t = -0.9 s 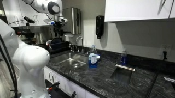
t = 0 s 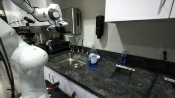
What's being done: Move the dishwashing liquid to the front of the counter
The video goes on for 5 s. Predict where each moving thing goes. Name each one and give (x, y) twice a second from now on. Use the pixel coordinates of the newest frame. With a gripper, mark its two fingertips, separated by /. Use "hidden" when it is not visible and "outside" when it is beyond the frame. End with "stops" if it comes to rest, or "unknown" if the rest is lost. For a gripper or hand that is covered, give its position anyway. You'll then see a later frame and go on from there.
blue dishwashing liquid bottle: (93, 58) (93, 58) (93, 58) (93, 58) (93, 58) (93, 58) (92, 58) (89, 57) (86, 56) (83, 54) (79, 58)
black two-finger gripper: (63, 41)/(60, 40) (72, 44)/(68, 43) (82, 46)/(75, 45) (89, 51)/(84, 49) (92, 53)/(89, 51) (94, 54)/(93, 53) (93, 54)/(91, 53) (90, 52)/(89, 51) (87, 52)/(86, 51) (83, 51)/(82, 49) (80, 53)/(79, 52)

